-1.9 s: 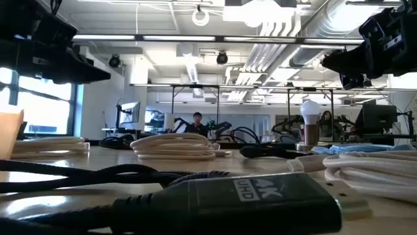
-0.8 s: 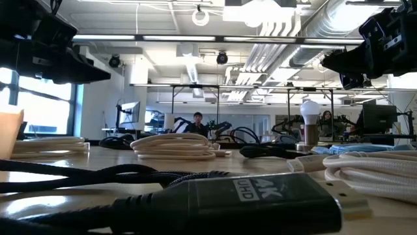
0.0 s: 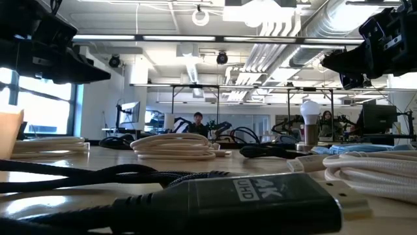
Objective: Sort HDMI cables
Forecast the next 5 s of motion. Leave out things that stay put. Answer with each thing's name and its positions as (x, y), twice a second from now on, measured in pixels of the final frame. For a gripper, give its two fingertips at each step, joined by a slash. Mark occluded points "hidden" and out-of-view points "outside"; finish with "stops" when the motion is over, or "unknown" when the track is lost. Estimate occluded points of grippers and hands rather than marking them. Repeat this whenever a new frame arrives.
robot's right gripper: (322, 63)/(322, 63) (322, 63)/(322, 63) (322, 64)/(322, 64) (324, 66)/(324, 66) (324, 8)/(324, 8) (273, 34)/(273, 34) (241, 54)/(244, 51) (241, 99)/(245, 95) (243, 124)/(247, 119) (243, 137)/(247, 133) (247, 140)/(248, 140)

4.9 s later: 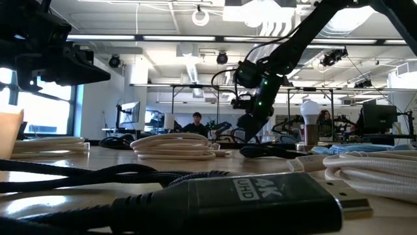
thin black coiled HDMI cable: (240, 137) (248, 137) (225, 90) (201, 44) (193, 24) (194, 22) (196, 24) (195, 34) (154, 30) (101, 17) hidden
robot's left gripper: (106, 80)/(106, 80) (106, 80)/(106, 80) (100, 74)/(100, 74) (103, 37)/(93, 37) (124, 21)/(111, 16) (177, 6)/(163, 2) (190, 5)/(185, 4) (190, 27)/(189, 27) (172, 37)/(171, 37) outside outside
robot's right gripper: (247, 140)/(248, 139) (248, 137)/(249, 137) (230, 100)/(230, 100) (215, 38)/(215, 39) outside/(196, 1) (198, 5)/(197, 6) (201, 8)/(200, 9) (204, 30)/(204, 31) (210, 41)/(211, 36) (214, 50)/(215, 45) (212, 51)/(215, 48)

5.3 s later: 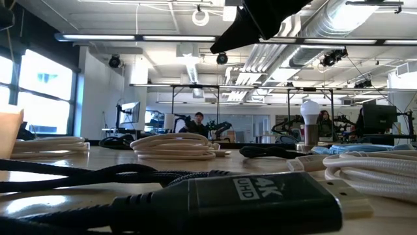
robot's left gripper: outside outside outside (61, 37)/(53, 40) (72, 30)/(65, 34) (74, 34)/(67, 38) (116, 64)/(109, 68) (143, 86)/(136, 86) (165, 93)/(155, 93) (171, 117)/(159, 117) (172, 127)/(160, 129)
robot's right gripper: (212, 50)/(215, 48) (211, 45)/(212, 47) (213, 38)/(209, 45) (192, 86)/(189, 84) (193, 120)/(187, 113) (195, 120)/(190, 111) (207, 63)/(208, 55) (228, 54)/(224, 48) (238, 53)/(232, 48) (247, 61)/(239, 54) (251, 65)/(243, 58)

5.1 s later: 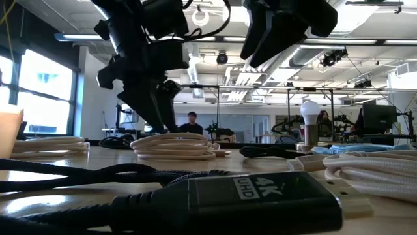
white coiled HDMI cable: (176, 146) (176, 146) (182, 145) (192, 76) (193, 55) (196, 55) (200, 58) (201, 62) (202, 65) (234, 68) (315, 45)
robot's left gripper: (171, 130)/(159, 131) (163, 155)/(151, 159) (170, 150)/(169, 151) (180, 60)/(179, 60) (177, 59)/(176, 59) (178, 56)/(177, 56) (180, 54)/(178, 54) (180, 54)/(177, 54) (184, 53)/(175, 53) (196, 48)/(181, 48) (195, 50)/(180, 50)
robot's right gripper: (251, 66)/(243, 58) (252, 66)/(244, 59) (257, 68)/(248, 63) (260, 53)/(244, 52) (236, 27)/(222, 11) (224, 44)/(215, 25) (216, 47)/(212, 38) (215, 46)/(213, 43) (215, 47)/(214, 45) (237, 60)/(236, 58) (318, 14)/(317, 15)

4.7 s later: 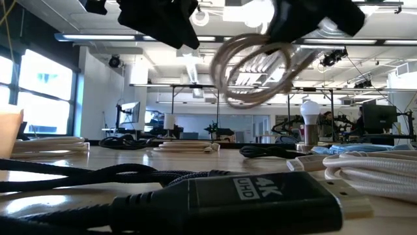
white coiled HDMI cable: (255, 69) (355, 29) hidden hidden hidden hidden hidden hidden hidden hidden hidden
black braided coiled HDMI cable: (272, 153) (272, 153) (272, 153) (272, 153) (272, 153) (272, 153) (272, 153) (272, 153) (272, 153) (272, 153) (264, 139)
robot's left gripper: (195, 49)/(181, 49) (195, 50)/(180, 50) (194, 49)/(179, 49) (192, 49)/(176, 47) (189, 48)/(173, 44) (187, 50)/(170, 46) (157, 40)/(142, 42) (138, 18)/(123, 23) (131, 21)/(113, 23) (130, 21)/(112, 24) (133, 20)/(116, 23)
robot's right gripper: (267, 51)/(265, 49) outside outside outside outside (375, 27)/(371, 35) (295, 8)/(292, 19) (260, 98)/(257, 95) (276, 136)/(271, 131) (278, 162)/(275, 156) (273, 156)/(273, 155)

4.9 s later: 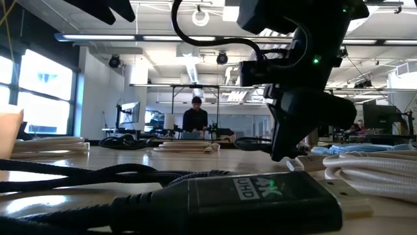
black braided coiled HDMI cable: (269, 147) (241, 109) (218, 75) (211, 65) (211, 65) (212, 65) (185, 60) (159, 55) (117, 51) (33, 66) hidden
robot's left gripper: (133, 20)/(116, 24) (148, 11)/(130, 18) (166, 24)/(145, 41) (191, 21)/(170, 38) (199, 30)/(178, 44) (185, 41)/(181, 44) (184, 45)/(182, 46) (166, 43)/(164, 45) (81, 29)/(78, 30) outside outside
robot's right gripper: (274, 157)/(273, 157) (251, 121)/(250, 120) (223, 50)/(222, 51) (220, 48)/(219, 50) (221, 46)/(220, 48) (221, 47)/(220, 48) (218, 49)/(214, 56) (225, 49)/(215, 64) (217, 63)/(218, 57) (210, 82)/(212, 79) (209, 89)/(210, 87)

